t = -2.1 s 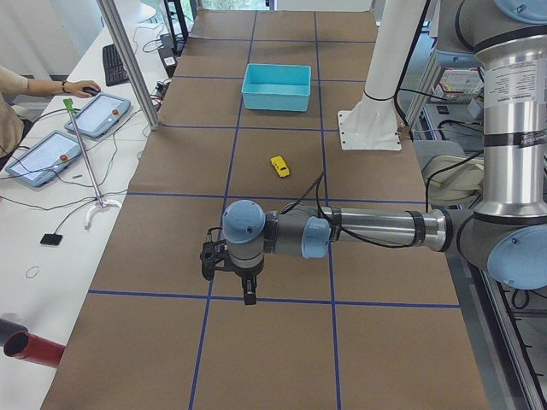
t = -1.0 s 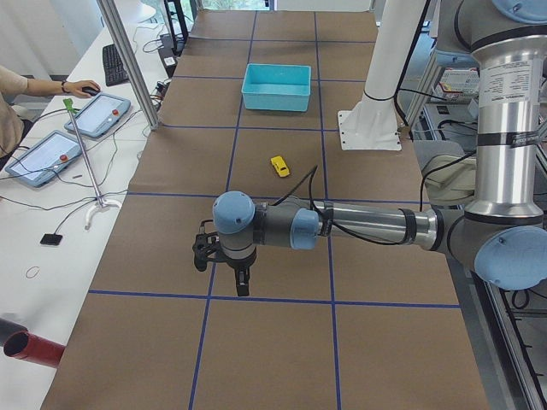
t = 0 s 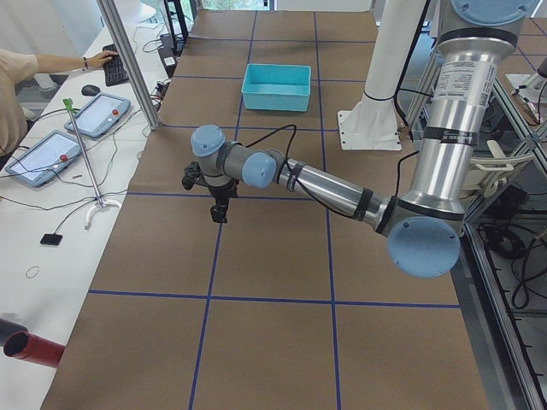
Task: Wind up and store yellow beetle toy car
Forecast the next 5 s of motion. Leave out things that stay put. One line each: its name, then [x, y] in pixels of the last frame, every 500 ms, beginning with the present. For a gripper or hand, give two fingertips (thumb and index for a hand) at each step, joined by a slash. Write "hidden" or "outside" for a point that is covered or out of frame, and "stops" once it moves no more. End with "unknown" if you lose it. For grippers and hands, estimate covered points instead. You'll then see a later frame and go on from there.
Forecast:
yellow beetle toy car: [280, 166] [280, 166] [280, 166] [280, 166] [280, 166] [280, 166] [280, 166] [280, 166] [280, 166] [272, 168] [264, 171]
person's hand: [110, 60]/[118, 54] [113, 58]/[117, 52] [114, 57]/[117, 51] [114, 57]/[117, 51] [114, 56]/[117, 51] [102, 69]/[108, 62] [85, 88]/[96, 80] [88, 92]/[98, 85] [90, 96]/[100, 90] [88, 92]/[96, 86] [86, 87]/[93, 83]
robot's left gripper: [224, 222]/[234, 199] [227, 189]/[241, 172] [239, 184]/[254, 170] [251, 181]/[268, 171] [258, 170]/[277, 163] [269, 159]/[288, 153] [271, 161]/[290, 155] [270, 163]/[288, 157] [269, 163]/[287, 158] [272, 164]/[283, 161] [270, 165]/[281, 162]

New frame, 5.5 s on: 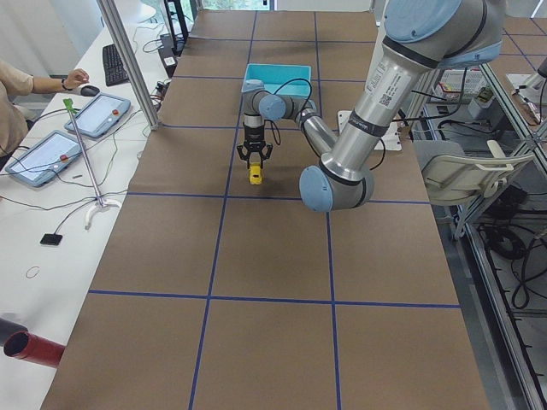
yellow beetle toy car: [256, 173] [254, 174] [253, 174] [253, 177] [253, 181] [252, 182] [252, 184] [252, 186] [253, 188] [253, 190] [254, 194]
person's hand: [84, 83]/[89, 79] [71, 86]/[77, 82] [59, 90]/[65, 86] [50, 91]/[57, 88] [56, 91]/[63, 89] [78, 95]/[87, 90] [90, 97]/[100, 91] stops
robot's left gripper: [250, 169]/[261, 169] [242, 169]/[253, 170] [248, 170]/[259, 170] [248, 171]/[259, 172] [249, 177]/[260, 178] [248, 176]/[259, 177] [248, 177]/[260, 178] [248, 180]/[260, 181] [249, 181]/[260, 182] [249, 184]/[260, 185] [249, 188]/[260, 189]

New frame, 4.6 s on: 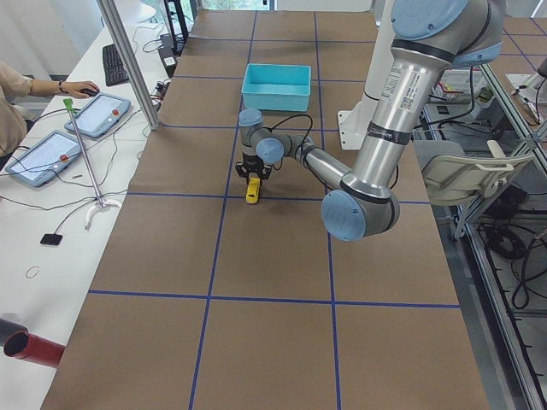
yellow beetle toy car: [253, 190] [254, 195] [254, 199] [253, 203] [253, 206] [253, 210] [254, 214] [255, 217] [257, 219] [258, 221] [262, 209]
robot's left gripper: [249, 184]/[260, 185] [249, 189]/[261, 190] [249, 192]/[260, 194] [248, 196]/[260, 198] [249, 200]/[261, 201] [249, 203]/[261, 204] [250, 207]/[261, 208] [250, 209]/[262, 211] [253, 213]/[265, 215] stops

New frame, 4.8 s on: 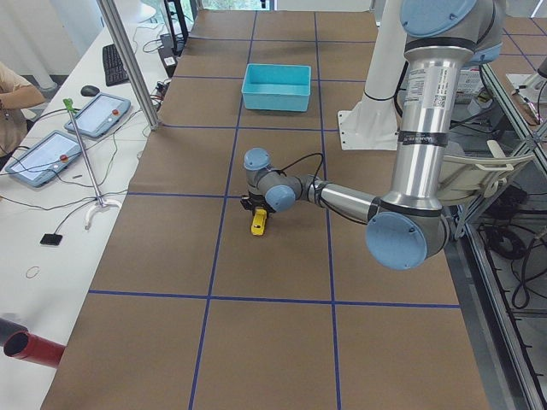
yellow beetle toy car: [259, 222] [269, 179] [278, 139] [281, 133] [284, 127] [286, 121] stops
robot's left gripper: [255, 215]/[267, 216] [250, 212]/[272, 215] [250, 212]/[272, 215] [249, 213]/[271, 216] [236, 221]/[260, 221] [213, 224]/[235, 212] [215, 242]/[229, 219] [219, 284]/[226, 253] [224, 306]/[226, 273] stops
robot's right gripper: [265, 13]/[267, 5] [263, 12]/[265, 5] [264, 12]/[266, 5] [264, 9]/[267, 1] [265, 7]/[268, 0] [259, 10]/[261, 2] [244, 35]/[246, 25] [254, 51]/[250, 43] [287, 66]/[271, 62] [299, 92]/[280, 90] [301, 111]/[282, 110]

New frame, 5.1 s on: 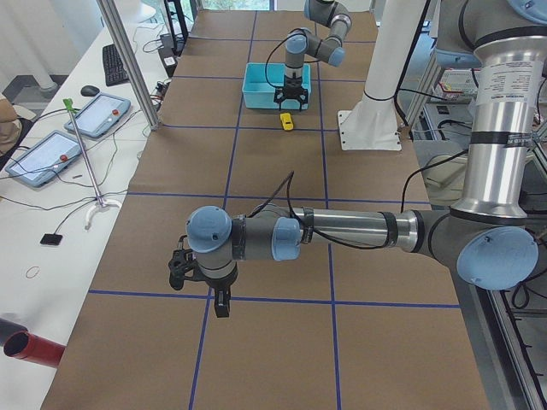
yellow beetle toy car: [286, 121] [286, 121] [286, 121] [287, 122] [287, 122] [280, 109] [265, 87] [251, 62] [264, 70] [271, 79] [274, 84]
robot's right gripper: [300, 114]/[282, 113] [298, 118]/[280, 118] [296, 119]/[279, 119] [293, 125]/[275, 124] [292, 128]/[281, 128] [294, 121]/[284, 121] [270, 95]/[259, 95] [257, 70]/[248, 70] [270, 77]/[261, 78] [278, 87]/[269, 88] [283, 91]/[274, 92]

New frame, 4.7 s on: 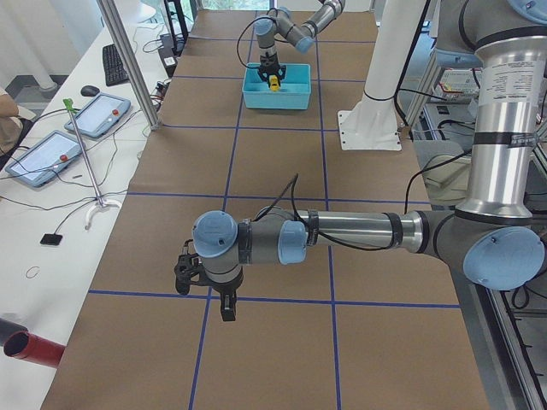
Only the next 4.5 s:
robot's right gripper: [281, 90]/[272, 91] [284, 91]/[274, 92] [281, 83]/[264, 84] [258, 51]/[244, 45] [249, 25]/[245, 17] [262, 22]/[262, 14] [265, 14]/[266, 6] [268, 10]/[269, 2] stops

